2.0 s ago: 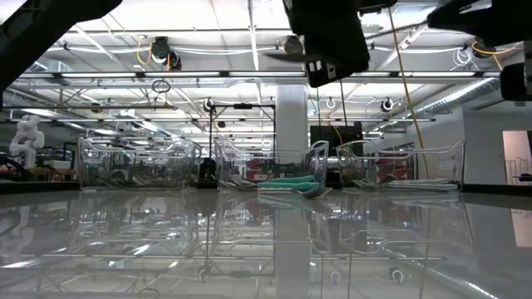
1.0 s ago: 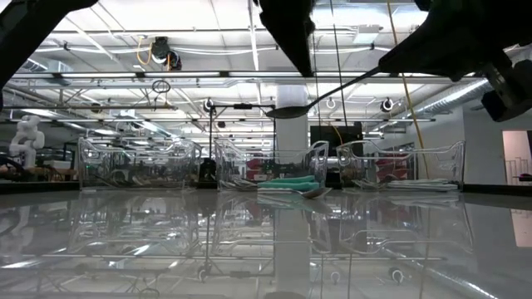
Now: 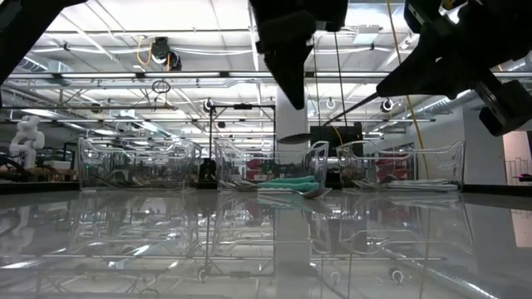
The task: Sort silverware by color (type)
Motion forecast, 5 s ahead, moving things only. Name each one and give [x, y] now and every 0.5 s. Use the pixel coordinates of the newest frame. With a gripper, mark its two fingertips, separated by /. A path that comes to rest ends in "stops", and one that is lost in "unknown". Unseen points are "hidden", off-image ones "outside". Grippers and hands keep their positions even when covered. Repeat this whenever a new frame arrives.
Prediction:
dark metal spoon: [332, 119] [331, 119] [295, 115] [254, 119] [239, 121] [232, 119] [229, 115] [229, 115] [228, 121] [232, 108] [222, 87]
robot's left gripper: [300, 104]/[301, 105] [238, 122]/[238, 125] [252, 115]/[251, 115] [262, 100]/[258, 97] [256, 118]/[251, 115] [256, 121]/[251, 118] [251, 125]/[245, 122] [247, 126]/[245, 125] [245, 131]/[245, 131] [233, 136]/[233, 136] [245, 84]/[244, 84]
robot's right gripper: [378, 90]/[378, 90] [381, 93]/[381, 92] [346, 92]/[346, 92] [293, 89]/[293, 89] [275, 93]/[275, 93] [274, 92]/[274, 91] [273, 89]/[273, 88] [273, 90]/[273, 89] [282, 96]/[278, 81] [321, 105]/[316, 87] [336, 127]/[326, 113]

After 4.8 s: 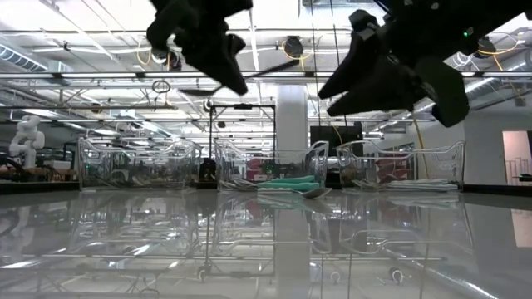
dark metal spoon: [239, 81] [197, 96] [163, 112] [155, 128] [147, 144] [140, 159] [139, 170] [138, 180] stops
robot's left gripper: [245, 98]/[244, 98] [223, 104]/[223, 104] [176, 127]/[175, 127] [164, 133]/[163, 133] [152, 138]/[152, 138] [144, 167]/[144, 167] [141, 170]/[141, 170] [141, 164]/[142, 165] [168, 123]/[170, 124] [184, 115]/[185, 115] [191, 110]/[192, 110]
robot's right gripper: [327, 111]/[320, 97] [342, 136]/[331, 122] [343, 142]/[332, 128] [340, 152]/[329, 138] [344, 156]/[332, 143] [343, 156]/[332, 142] [343, 155]/[332, 142] [343, 155]/[332, 142] [331, 152]/[325, 140] [304, 134]/[300, 127] [302, 161]/[301, 158]

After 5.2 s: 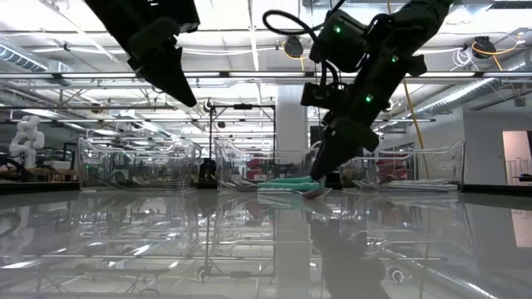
white-handled spoon: [295, 192] [295, 192] [295, 192] [297, 191] [302, 190] [308, 192] stops
robot's left gripper: [195, 106]/[196, 105] [204, 94]/[206, 93] [200, 88]/[202, 85] [202, 86]/[203, 83] [204, 84]/[204, 81] [204, 83]/[204, 81] [208, 79]/[208, 77] [208, 79]/[208, 77] [214, 73]/[214, 69] stops
robot's right gripper: [312, 177]/[311, 174] [323, 187]/[323, 185] [323, 183]/[323, 181] [326, 183]/[326, 180] [331, 190]/[331, 188] [324, 185]/[325, 183] [298, 146]/[292, 142] [305, 158]/[297, 154] [308, 162]/[291, 152] [315, 198]/[297, 190] [316, 198]/[303, 193]

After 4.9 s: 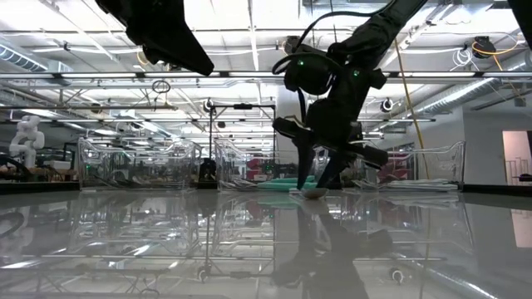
white-handled spoon: [308, 192] [308, 193] [318, 190] [327, 186] [327, 190] [328, 193] [342, 164] [347, 99] [361, 98] [375, 103] [387, 127]
robot's right gripper: [316, 198]/[302, 192] [315, 198]/[308, 195] [312, 197]/[310, 196] [321, 189]/[318, 188] [334, 193]/[326, 190] [341, 200]/[339, 200] [348, 172]/[347, 171] [354, 105]/[354, 105] [372, 90]/[372, 90] [380, 102]/[380, 102] [391, 126]/[391, 125]

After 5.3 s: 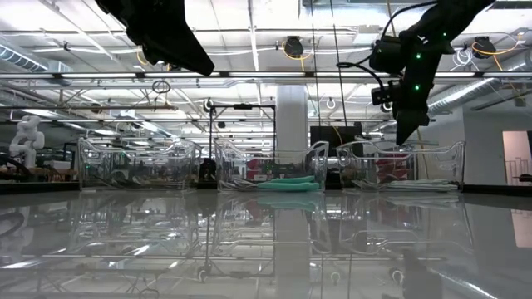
white-handled spoon: [395, 142] [397, 156] [398, 169] [399, 178] [400, 183] stops
robot's left gripper: [213, 73]/[214, 70] [214, 72]/[215, 69] [214, 73]/[215, 69] [214, 73]/[214, 69] [213, 73]/[215, 69] [213, 73]/[214, 70] [215, 74]/[215, 72] [217, 74]/[219, 71] [226, 64]/[226, 64] [231, 85]/[231, 85] [224, 120]/[224, 120]
robot's right gripper: [399, 141]/[399, 140] [399, 156]/[399, 156] [404, 173]/[403, 172] [404, 174]/[404, 173] [405, 175]/[404, 173] [398, 156]/[399, 153] [367, 105]/[367, 106] [367, 56]/[364, 61] [376, 78]/[376, 78] [385, 86]/[385, 86] [404, 92]/[404, 92]

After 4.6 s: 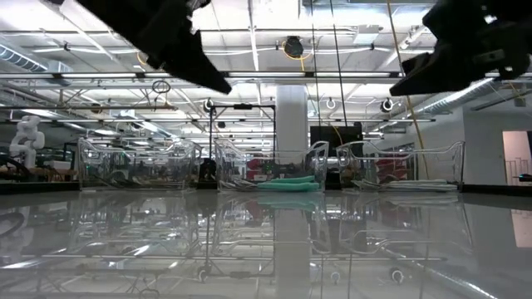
robot's left gripper: [231, 89]/[231, 89] [226, 121]/[226, 121] [222, 134]/[222, 134] [181, 164]/[181, 164] [147, 142]/[147, 142] [139, 134]/[139, 134] [140, 116]/[140, 116] [136, 99]/[136, 99] [134, 92]/[134, 92] stops
robot's right gripper: [389, 89]/[389, 89] [407, 94]/[407, 94] [414, 112]/[414, 112] [417, 113]/[417, 113] [418, 109]/[418, 109] [420, 92]/[420, 92] [428, 80]/[428, 80] [435, 77]/[435, 77] [435, 75]/[435, 75] [432, 79]/[432, 79] [422, 83]/[422, 83]

